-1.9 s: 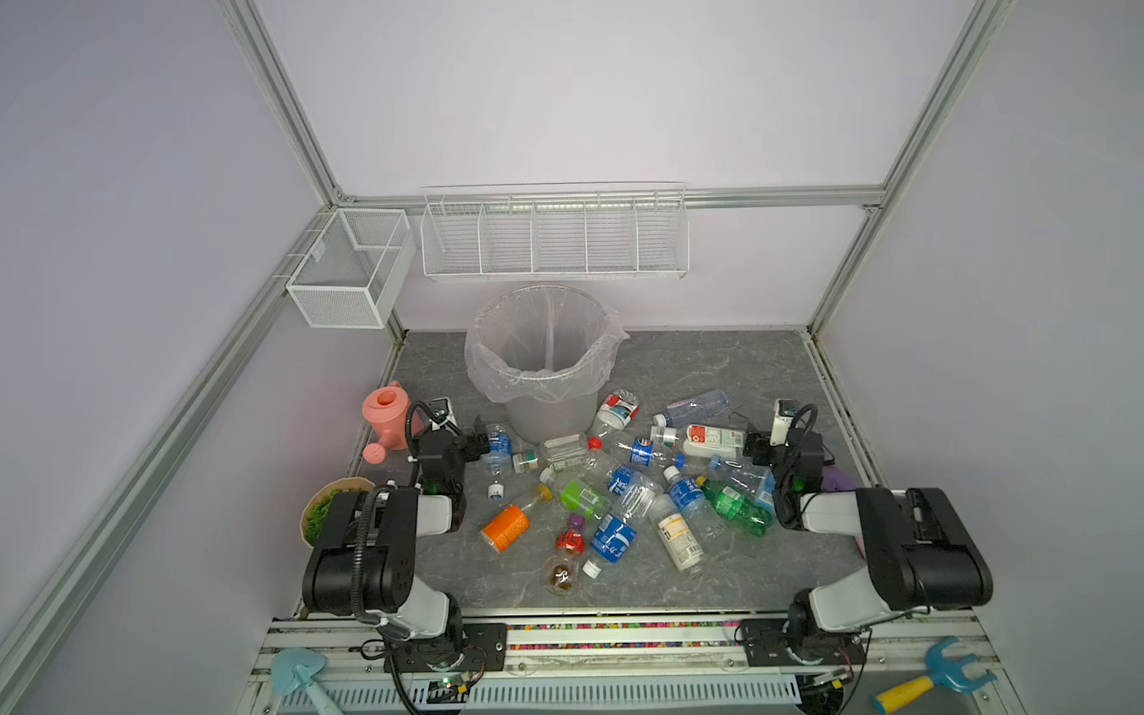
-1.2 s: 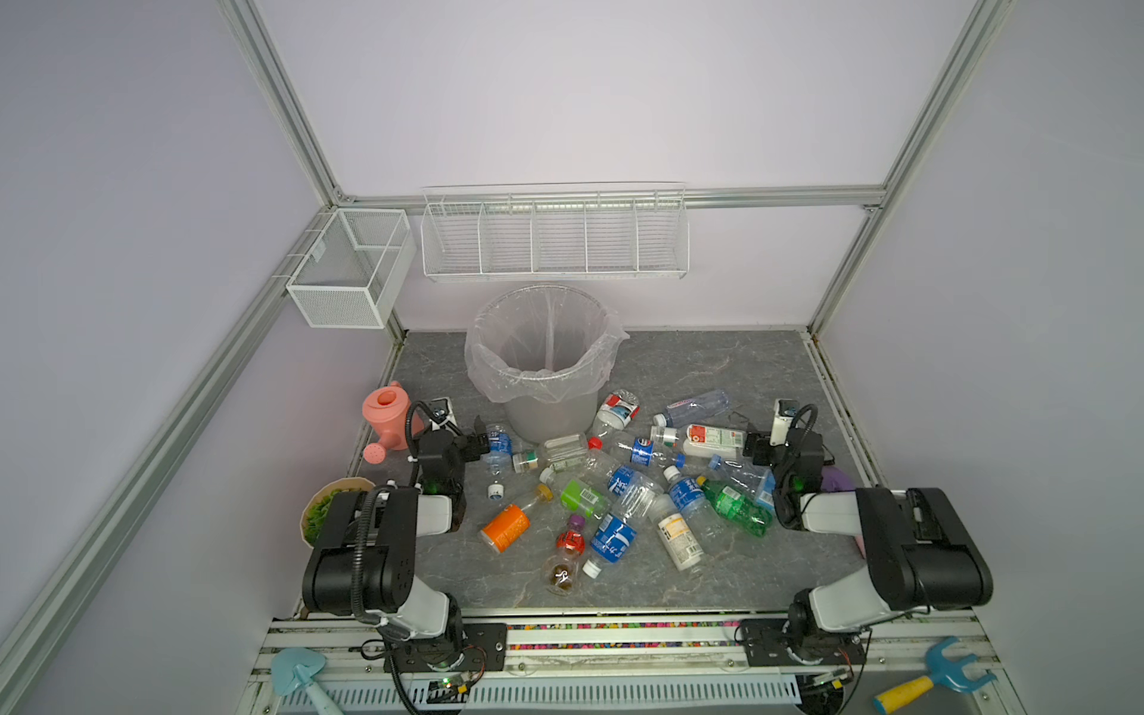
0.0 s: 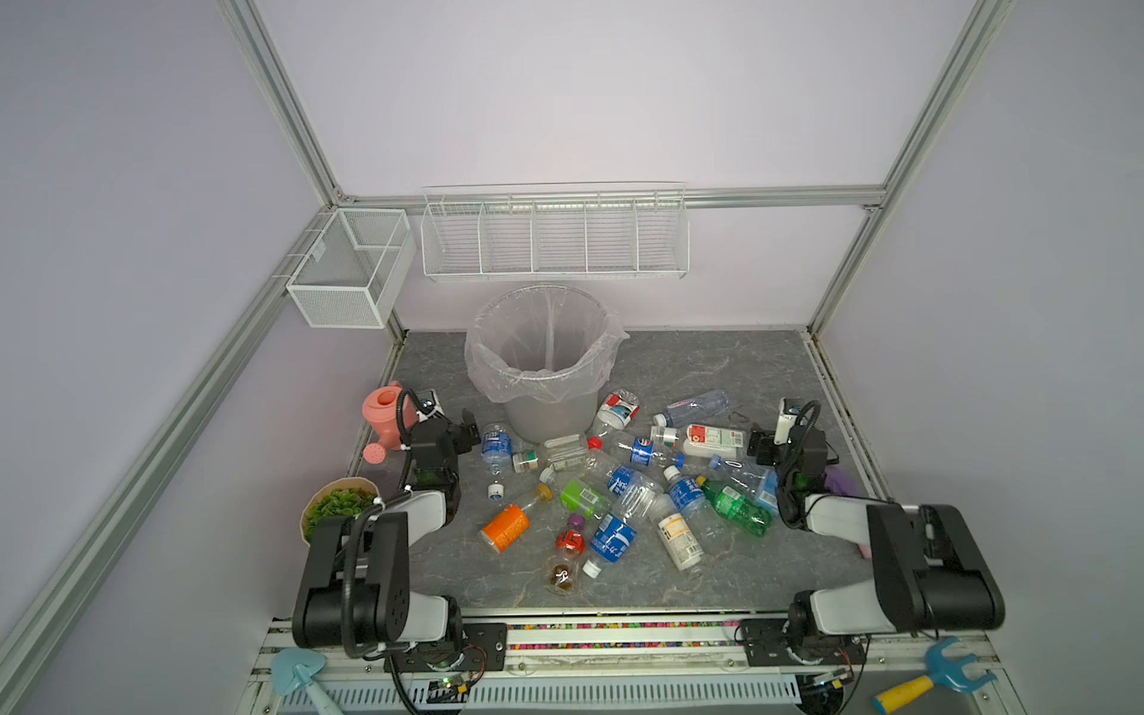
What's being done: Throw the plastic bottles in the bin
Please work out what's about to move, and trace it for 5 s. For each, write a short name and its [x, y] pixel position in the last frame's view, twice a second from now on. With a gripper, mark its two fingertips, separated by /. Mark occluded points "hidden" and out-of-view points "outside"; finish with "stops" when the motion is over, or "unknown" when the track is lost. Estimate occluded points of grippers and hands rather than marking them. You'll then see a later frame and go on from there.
blue-label water bottle: [617, 531] [617, 531] [617, 531] [617, 531] [617, 531] [617, 531] [617, 532] [618, 534] [622, 516] [594, 419] [548, 322]
white and yellow label bottle: [676, 534] [676, 534] [676, 534] [676, 534] [676, 534] [676, 534] [676, 534] [673, 536] [663, 540] [654, 543] [652, 543]
blue-label water bottle: [692, 502] [692, 502] [692, 502] [692, 502] [692, 502] [692, 502] [692, 502] [689, 504] [680, 508] [672, 511] [670, 511]
left gripper: [468, 413]/[477, 429] [449, 368]/[465, 390] [493, 405]/[501, 432] [535, 452]/[535, 476] [607, 499]/[598, 527] [661, 511]/[648, 543] [655, 522]/[632, 529] [644, 529]/[614, 524] [643, 511]/[614, 505] [604, 402]/[591, 427] [562, 293]/[556, 324]
right gripper: [753, 429]/[751, 450] [772, 375]/[770, 409] [731, 433]/[739, 464] [695, 446]/[703, 473] [707, 433]/[714, 460] [737, 429]/[745, 459] [745, 435]/[755, 466] stops

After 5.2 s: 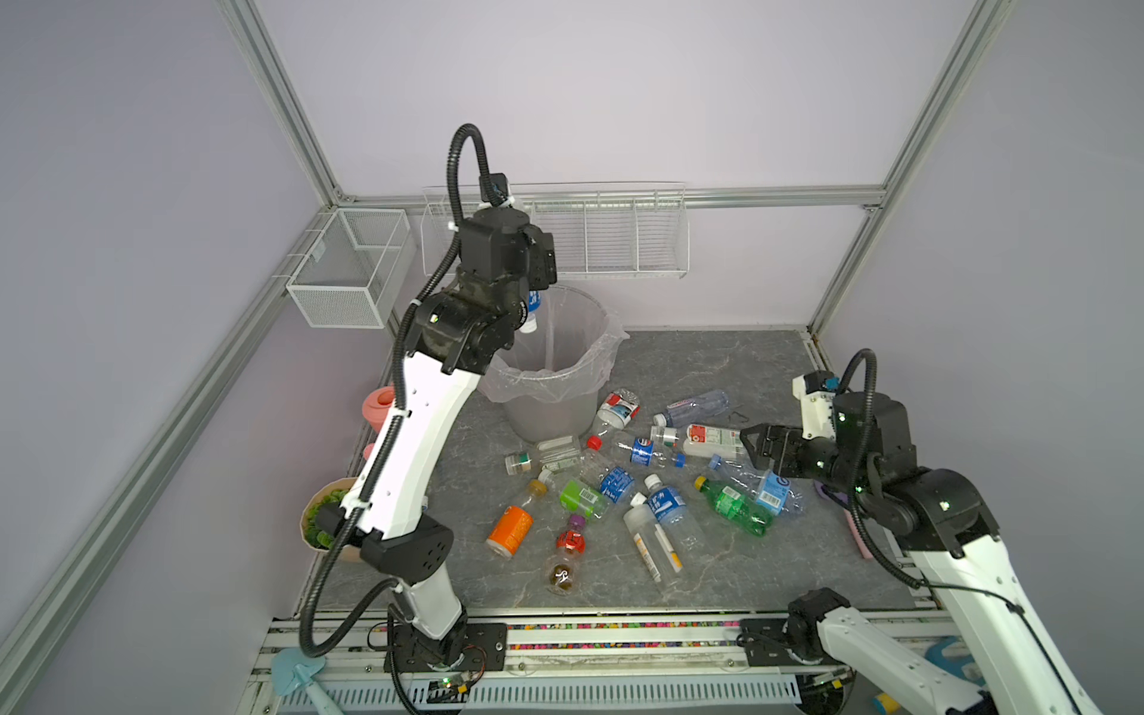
light-blue-label water bottle: hidden [425, 468] [425, 468] [425, 468] [425, 468] [425, 468] [423, 469] [429, 464] [442, 437] [466, 312] [534, 307]
left gripper: [547, 254]/[542, 282] [480, 281]/[495, 321] [457, 362]/[465, 403] [453, 411]/[442, 445] [451, 438]/[423, 466] [444, 448]/[414, 473] [441, 453]/[409, 482] [446, 447]/[416, 479] [454, 418]/[430, 450] [475, 297]/[460, 328] [536, 275]/[529, 305]
right gripper: [740, 431]/[754, 465] [739, 434]/[756, 469] [732, 442]/[749, 477] [724, 447]/[744, 480] [718, 448]/[740, 481] [715, 440]/[739, 474] [714, 434]/[738, 469] [716, 433]/[740, 470] [719, 434]/[744, 472] stops

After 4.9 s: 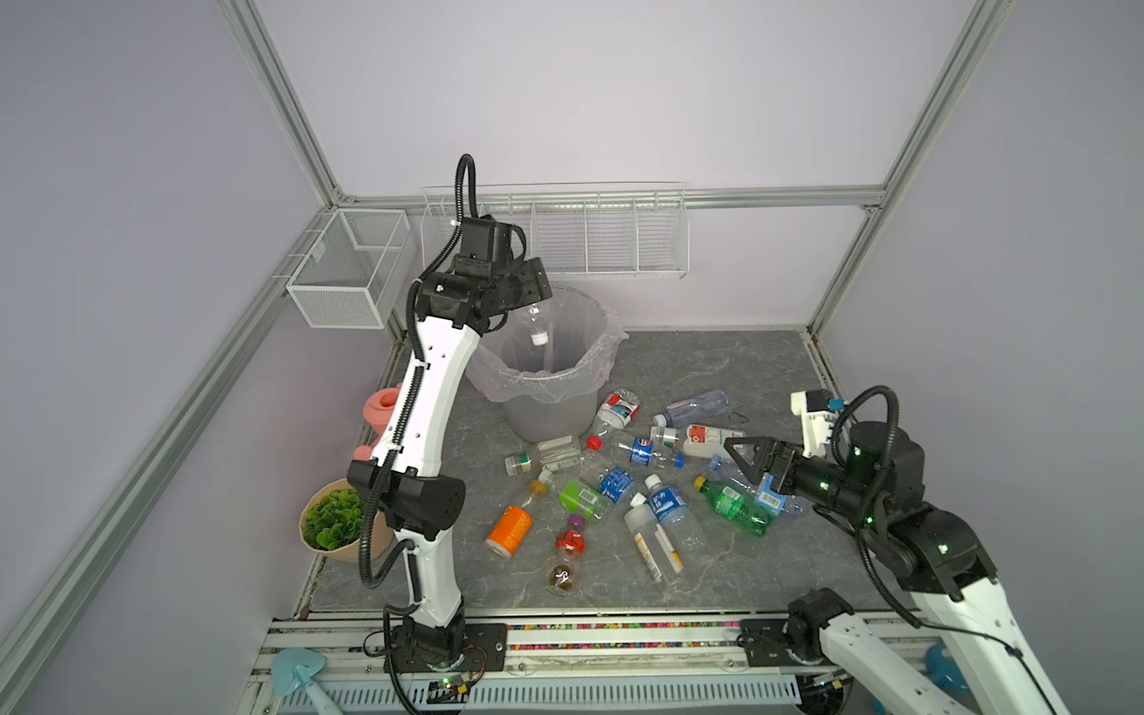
white and yellow label bottle: [652, 543] [652, 543] [652, 543] [652, 543] [651, 544] [648, 543] [647, 538] [674, 442] [597, 317] [561, 325] hidden
left gripper: [542, 273]/[533, 302] [499, 286]/[508, 324] [474, 370]/[474, 415] [472, 411]/[474, 450] [466, 428]/[468, 472] [463, 432]/[463, 479] [459, 430]/[460, 478] [462, 430]/[462, 479] [489, 448]/[486, 487] [496, 469]/[491, 505] [500, 470]/[495, 503]
right gripper: [724, 442]/[751, 483] [717, 442]/[744, 479] [677, 470]/[704, 502] [635, 518]/[652, 547] [625, 545]/[652, 552] [626, 557]/[659, 539] [631, 547]/[662, 530] [657, 448]/[690, 460] [579, 322]/[609, 342] [542, 321]/[567, 339] [551, 306]/[571, 330]

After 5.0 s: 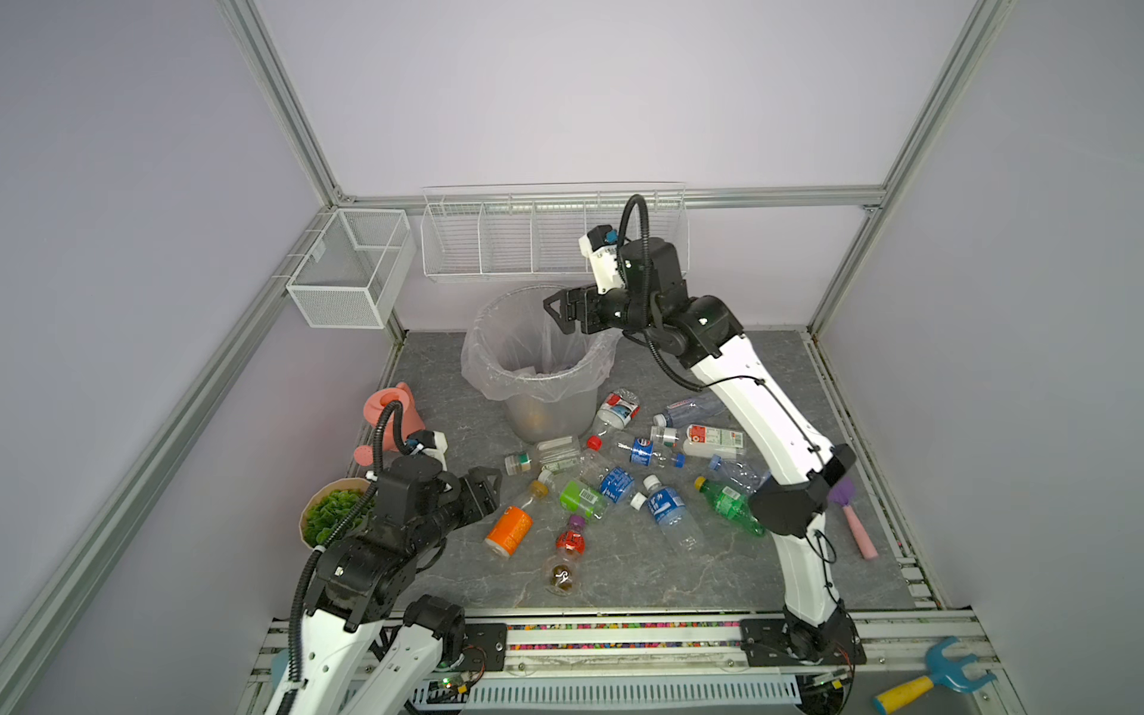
orange bottle: [515, 522] [515, 522] [515, 522] [515, 522] [522, 407] [529, 291] [549, 366] stops
left gripper: [499, 470]/[493, 504] [518, 465]/[520, 495] [529, 499]/[529, 522] [502, 524]/[527, 533] [524, 413]/[537, 433] [545, 302]/[547, 334] [438, 295]/[499, 291] [422, 409]/[467, 406] [441, 459]/[477, 452] [440, 475]/[472, 467] [441, 477]/[474, 470]
right gripper: [545, 302]/[563, 331] [638, 356]/[683, 325] [674, 404]/[717, 375] [686, 411]/[731, 386] [692, 416]/[736, 391] [697, 420]/[740, 397] [710, 427]/[753, 404] [631, 459]/[658, 486] [595, 477]/[613, 502] [584, 480]/[611, 468] [588, 483]/[615, 469]

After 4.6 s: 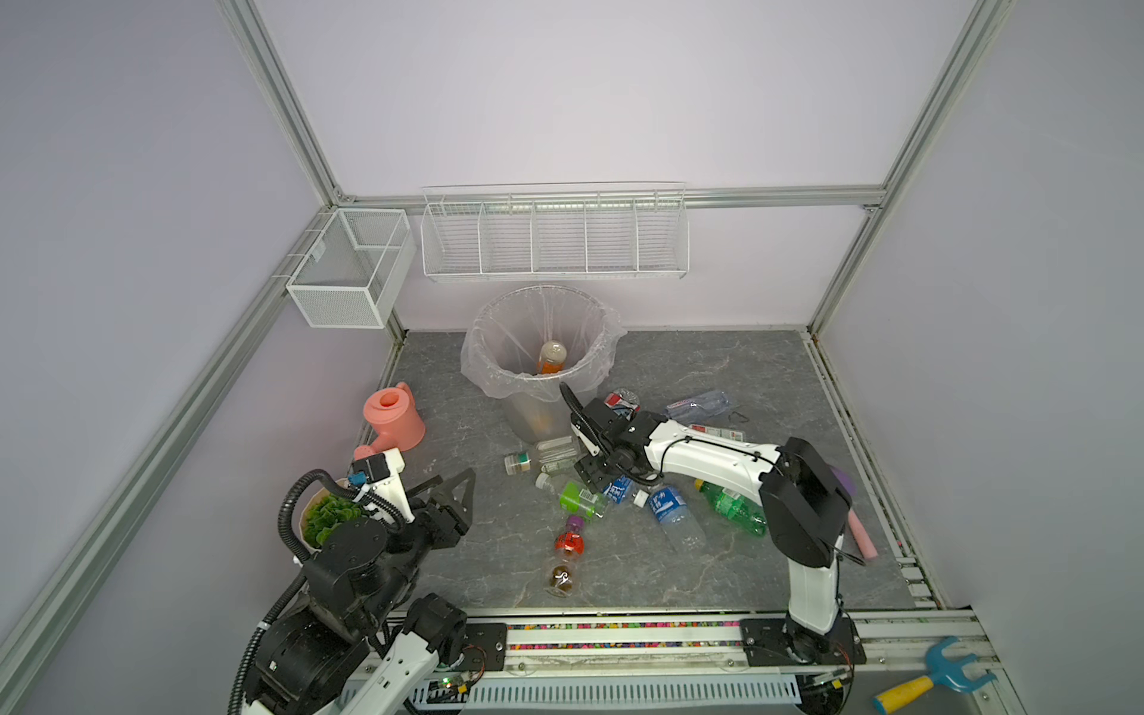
blue-label water bottle: [610, 479] [610, 482] [611, 483] [624, 459] [657, 382] [646, 299] [542, 322] [527, 365] stops
left gripper: [440, 477]/[474, 470] [441, 477]/[474, 470] [441, 477]/[474, 470] [441, 475]/[475, 468] [460, 476]/[479, 482] [494, 480]/[490, 512] [494, 482]/[489, 514] [500, 478]/[494, 513] [516, 466]/[509, 504] [545, 474]/[534, 509] [579, 530]/[575, 565]
right gripper: [584, 481]/[611, 468] [589, 484]/[615, 469] [594, 485]/[621, 470] [610, 460]/[638, 455] [643, 378]/[675, 379] [631, 291]/[665, 284] [532, 297]/[558, 314] [552, 318]/[580, 327] [611, 343]/[657, 310] [661, 383]/[711, 347] [679, 414]/[722, 387]

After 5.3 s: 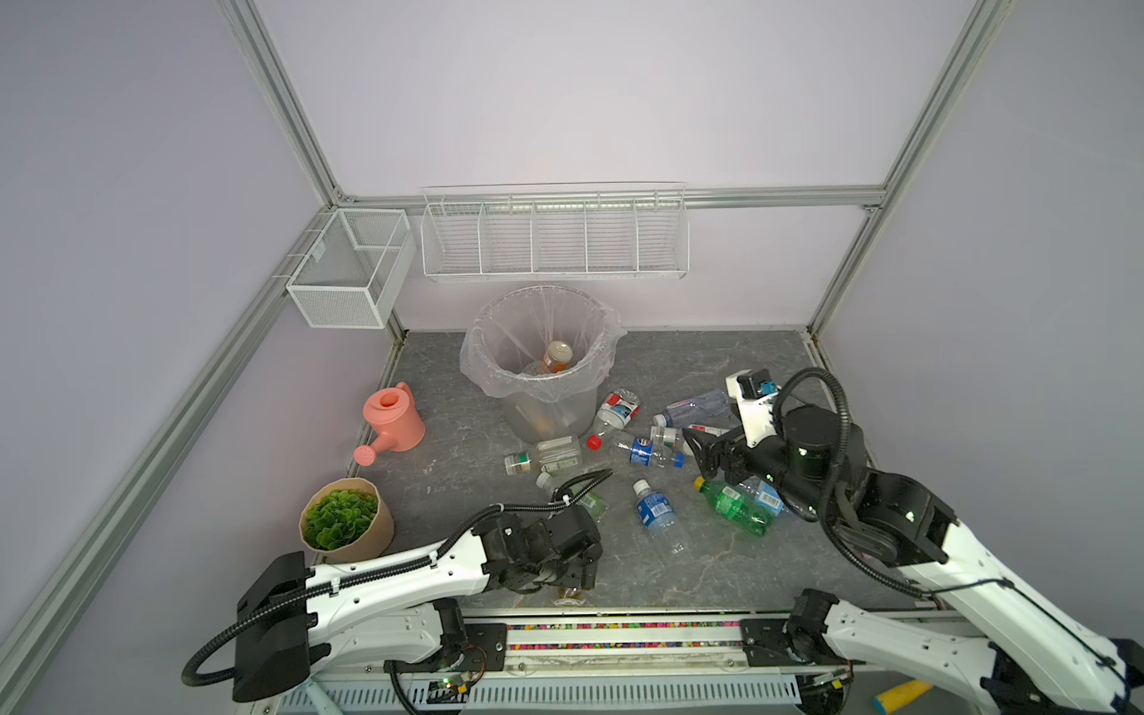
red-label bottle with purple cap: [568, 565] [568, 566] [554, 540] [519, 473] [484, 406] [509, 343] [529, 332] [547, 356] stops
left gripper: [560, 574]/[590, 583] [556, 577]/[588, 583] [539, 553]/[571, 556] [500, 486]/[532, 488] [461, 420]/[493, 420] [502, 331]/[516, 352] [477, 316]/[501, 349] [408, 352]/[459, 390] [441, 453]/[480, 451] [449, 490]/[483, 481] [449, 495]/[483, 486]
right gripper: [685, 431]/[719, 416] [695, 435]/[732, 419] [700, 438]/[740, 420] [700, 438]/[740, 420] [699, 438]/[740, 420] [698, 440]/[738, 423] [686, 444]/[720, 446] [667, 449]/[692, 484] [599, 472]/[622, 497] [552, 508]/[572, 527] [551, 513]/[570, 534]

